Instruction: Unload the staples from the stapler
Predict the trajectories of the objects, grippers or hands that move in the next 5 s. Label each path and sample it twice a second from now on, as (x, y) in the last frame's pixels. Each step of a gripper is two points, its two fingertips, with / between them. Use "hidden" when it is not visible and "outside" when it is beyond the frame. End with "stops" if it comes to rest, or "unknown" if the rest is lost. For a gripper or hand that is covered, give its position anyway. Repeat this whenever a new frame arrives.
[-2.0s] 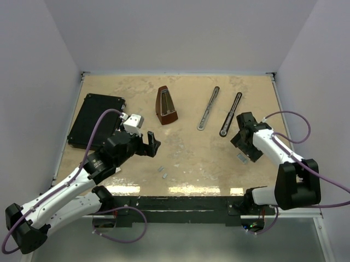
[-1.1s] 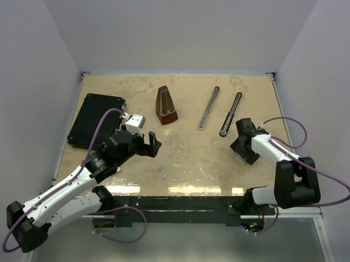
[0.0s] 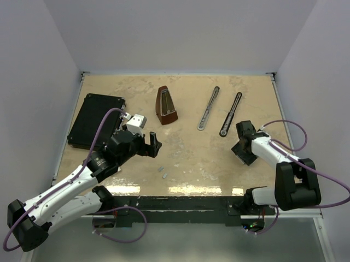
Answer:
small grey staple tray: (242, 159) (236, 156) hidden (194, 158) (194, 158) hidden hidden hidden hidden hidden hidden
robot's left gripper: (144, 138)/(161, 143) (142, 135)/(159, 139) (131, 132)/(147, 131) (125, 134)/(141, 132) (118, 133)/(135, 132) (114, 133)/(132, 130) stops
robot's right gripper: (237, 154)/(246, 162) (231, 152)/(239, 158) (196, 150)/(206, 152) (188, 154)/(202, 155) (170, 160)/(181, 156) (161, 171)/(170, 171) (161, 174)/(170, 176) (161, 174)/(168, 175) (165, 175)/(169, 176) (168, 174)/(170, 174) (174, 166)/(176, 166)

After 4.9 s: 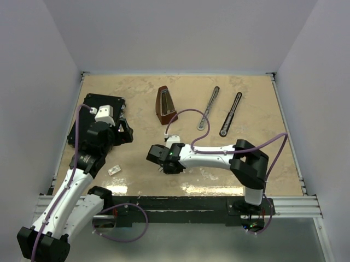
robot's right gripper: (172, 170)/(173, 169) (190, 155)/(192, 155) (190, 154)/(192, 154) (190, 155)/(192, 155) (190, 155)/(192, 155) (190, 156)/(192, 156) (190, 156)/(192, 156) (190, 157)/(192, 157) (190, 157)/(193, 157) (190, 156)/(193, 156) (187, 153)/(191, 153)

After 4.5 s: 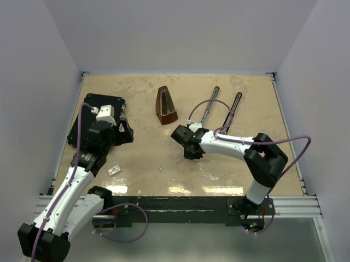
robot's left gripper: (114, 133)/(132, 130) (114, 133)/(132, 130) (107, 130)/(126, 127) stops
robot's right gripper: (190, 156)/(193, 156) (186, 153)/(190, 153) (171, 160)/(177, 161) (159, 170)/(167, 171) (156, 169)/(164, 170) (154, 167)/(162, 168) (156, 166)/(162, 167) (159, 167)/(162, 167) (165, 168)/(167, 167) (186, 152)/(188, 152) (195, 154)/(197, 154)

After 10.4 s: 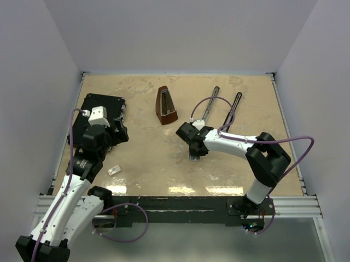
small white staple box: (114, 170) (114, 170) (114, 170) (114, 170) (114, 170) (114, 170) (118, 169) (129, 163) (134, 159) stops
robot's left gripper: (107, 131)/(126, 128) (107, 131)/(126, 128) (108, 133)/(127, 129) (105, 148)/(116, 138) (97, 165)/(97, 165) (104, 173)/(104, 173) (108, 172)/(108, 172) (125, 172)/(125, 172) (139, 151)/(139, 151) (123, 144)/(123, 144) (122, 160)/(122, 160)
robot's right gripper: (197, 153)/(199, 153) (196, 150)/(199, 150) (186, 147)/(198, 146) (178, 149)/(196, 145) (180, 149)/(197, 144) (184, 148)/(201, 143) stops

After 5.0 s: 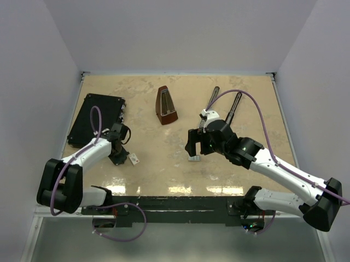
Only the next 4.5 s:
small white staple box: (134, 159) (136, 158) hidden (137, 156) (137, 156) (137, 156) (137, 156) (139, 156) (141, 156) (143, 157)
robot's left gripper: (122, 162)/(122, 162) (134, 162)/(134, 162) (143, 163)/(143, 163) (122, 141)/(138, 136) (122, 150)/(133, 146) (125, 155)/(125, 155) (127, 154)/(127, 154) (131, 154)/(131, 154) (134, 155)/(134, 155) (136, 156)/(136, 156)
robot's right gripper: (186, 147)/(203, 142) (185, 148)/(202, 143) (186, 151)/(203, 146) (187, 155)/(203, 152) (187, 157)/(203, 155) (189, 156)/(205, 154) (189, 158)/(205, 157) (187, 159)/(200, 159) (186, 158)/(197, 158) (183, 157)/(193, 157)

